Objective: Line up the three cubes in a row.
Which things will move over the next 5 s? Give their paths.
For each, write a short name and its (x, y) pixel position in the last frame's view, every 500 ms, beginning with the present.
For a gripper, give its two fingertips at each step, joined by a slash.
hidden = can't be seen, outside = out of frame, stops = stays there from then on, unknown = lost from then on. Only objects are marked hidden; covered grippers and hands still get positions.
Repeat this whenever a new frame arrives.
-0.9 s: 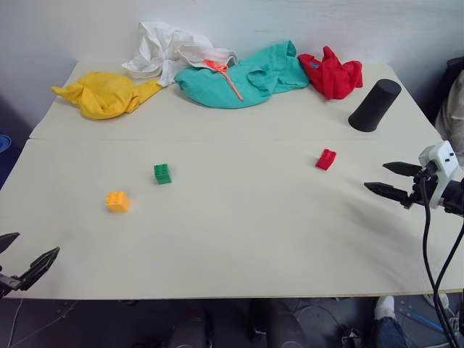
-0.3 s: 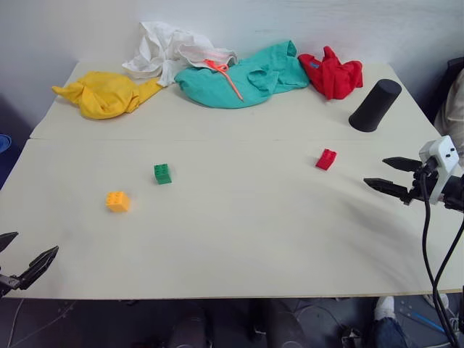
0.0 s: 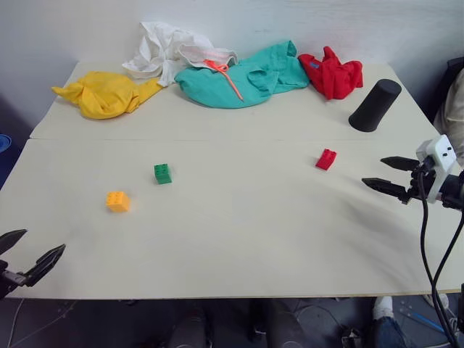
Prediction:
red toy brick: (326, 159) (325, 158) (323, 157) (322, 161) (311, 178) (295, 206) (278, 233) (275, 239) stops
left gripper: (28, 230)/(66, 244) (150, 178)/(165, 215) (193, 170)/(199, 215) (193, 169)/(199, 215) (197, 179)/(200, 224) (202, 194)/(203, 240) (208, 209)/(205, 256) (186, 200)/(188, 243) (149, 180)/(159, 217) (130, 161)/(142, 191) (152, 163)/(162, 188)
right gripper: (380, 159)/(361, 179) (331, 139)/(320, 162) (328, 147)/(312, 168) (323, 151)/(312, 167) (309, 167)/(302, 183) (288, 193)/(288, 215) (267, 219)/(274, 247) (266, 209)/(275, 245) (273, 189)/(280, 225) (279, 174)/(284, 212) (285, 173)/(285, 212)

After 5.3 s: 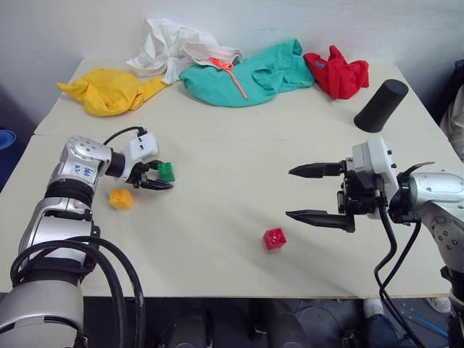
green toy brick: (166, 172) (177, 182) (209, 227) (219, 237) (221, 237) stops
orange toy brick: (121, 199) (121, 199) (127, 196) (127, 196) (126, 197) (124, 197) (121, 199) (121, 199) (129, 208) (157, 232) (163, 234)
left gripper: (165, 165)/(174, 186) (177, 175)/(180, 192) (210, 220)/(212, 237) (193, 224)/(198, 245) (163, 216)/(173, 243) (133, 209)/(147, 241) (103, 202)/(118, 232) (110, 189)/(118, 217) (132, 197)/(134, 219) (160, 223)/(159, 243) (166, 223)/(164, 249)
right gripper: (288, 173)/(285, 212) (292, 190)/(293, 231) (299, 209)/(306, 251) (299, 207)/(305, 247) (296, 200)/(301, 239) (294, 194)/(297, 231) (287, 190)/(292, 227) (288, 190)/(292, 228) (294, 197)/(297, 236) (299, 212)/(305, 252) (299, 211)/(305, 252)

